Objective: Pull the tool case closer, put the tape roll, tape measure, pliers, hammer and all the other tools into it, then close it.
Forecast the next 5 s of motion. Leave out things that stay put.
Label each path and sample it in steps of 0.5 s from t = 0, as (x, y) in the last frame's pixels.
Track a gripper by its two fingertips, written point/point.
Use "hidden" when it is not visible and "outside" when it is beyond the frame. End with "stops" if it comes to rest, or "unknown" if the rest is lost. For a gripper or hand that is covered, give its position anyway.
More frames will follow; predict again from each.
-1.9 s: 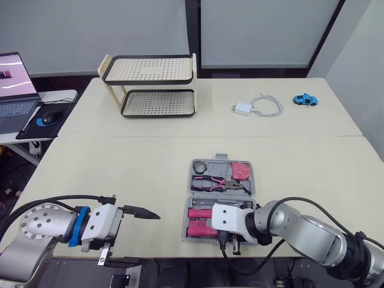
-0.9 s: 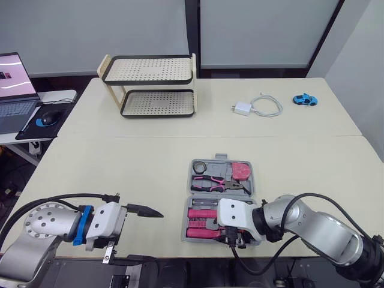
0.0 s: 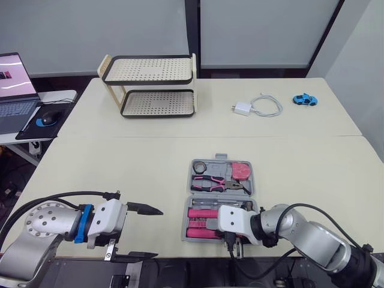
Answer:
grey tool case: (221, 202) (221, 202) (221, 202) (221, 202) (221, 202) (223, 205) (224, 214) stops
left gripper: (164, 214)/(158, 254) (154, 185)/(160, 206) (175, 191)/(177, 196) (185, 195)/(186, 197) (191, 193)/(192, 195) (194, 195)/(195, 196) (193, 206)/(194, 208) (193, 206)/(194, 208) (192, 206)/(193, 207) (191, 205)/(192, 206) (187, 208)/(187, 210)
right gripper: (215, 233)/(216, 230) (262, 205)/(263, 203) (263, 201)/(264, 199) (256, 199)/(257, 197) (252, 199)/(254, 197) (251, 200)/(252, 198) (252, 208)/(253, 206) (252, 208)/(253, 206) (252, 207)/(253, 205) (256, 208)/(257, 206) (273, 209)/(274, 207)

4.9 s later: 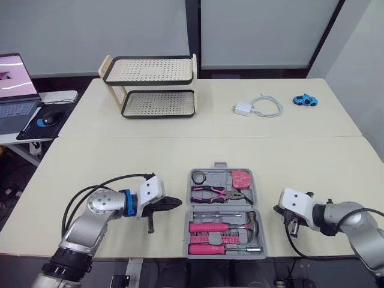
left gripper: (181, 201)/(182, 203) (209, 234)/(208, 236) (212, 235)/(211, 238) (215, 237)/(214, 240) (218, 238)/(217, 241) (218, 238)/(217, 241) (218, 238)/(218, 241) (216, 238)/(215, 241) (214, 237)/(214, 240) (214, 237)/(213, 240) (202, 236)/(201, 239)
right gripper: (273, 209)/(274, 207) (274, 209)/(275, 208) (267, 200)/(274, 197) (261, 191)/(272, 186) (254, 182)/(270, 176) (245, 180)/(260, 177) (237, 177)/(249, 177) (232, 175)/(243, 176) (229, 171)/(239, 172) (226, 173)/(237, 171) (227, 181)/(237, 170)

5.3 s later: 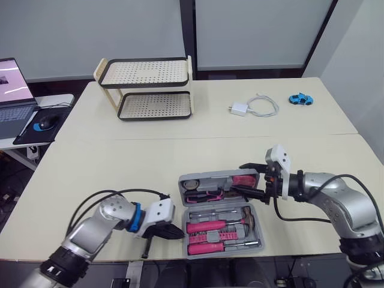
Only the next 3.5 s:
grey tool case: (221, 213) (223, 219) (224, 224) (226, 230) (229, 229) stops
left gripper: (184, 233)/(184, 236) (184, 230)/(184, 233) (184, 226)/(185, 229) (184, 223)/(185, 225) (190, 219)/(190, 221) (191, 218)/(191, 220) (190, 219)/(190, 221) (188, 219)/(189, 222)
right gripper: (230, 188)/(239, 167) (242, 200)/(248, 185) (254, 212)/(258, 203) (266, 224)/(267, 221) (266, 223)/(267, 220) (267, 224)/(268, 222) (269, 225)/(270, 223) (272, 226)/(273, 224)

